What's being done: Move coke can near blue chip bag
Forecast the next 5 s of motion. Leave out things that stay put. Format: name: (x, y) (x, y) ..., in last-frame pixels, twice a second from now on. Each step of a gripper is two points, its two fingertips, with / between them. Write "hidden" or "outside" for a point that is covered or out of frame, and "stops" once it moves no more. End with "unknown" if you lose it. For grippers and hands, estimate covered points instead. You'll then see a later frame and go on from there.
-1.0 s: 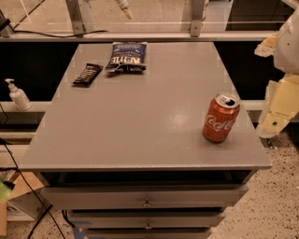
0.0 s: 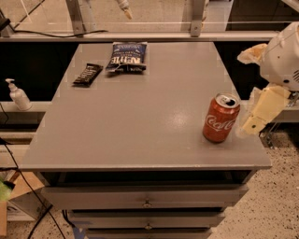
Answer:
red coke can: (221, 118) (221, 118) (221, 118) (221, 118) (221, 118) (217, 109) (209, 88) (201, 73) (199, 74) (187, 63) (177, 57)
robot gripper: (240, 134)/(239, 58) (236, 134)/(236, 59) (228, 138)/(231, 68) (217, 136)/(223, 80) (209, 125)/(214, 95) (204, 114)/(209, 90) (195, 93)/(199, 69) (188, 77)/(192, 54) (186, 78)/(190, 55) (174, 66)/(178, 45) (165, 59)/(169, 40)

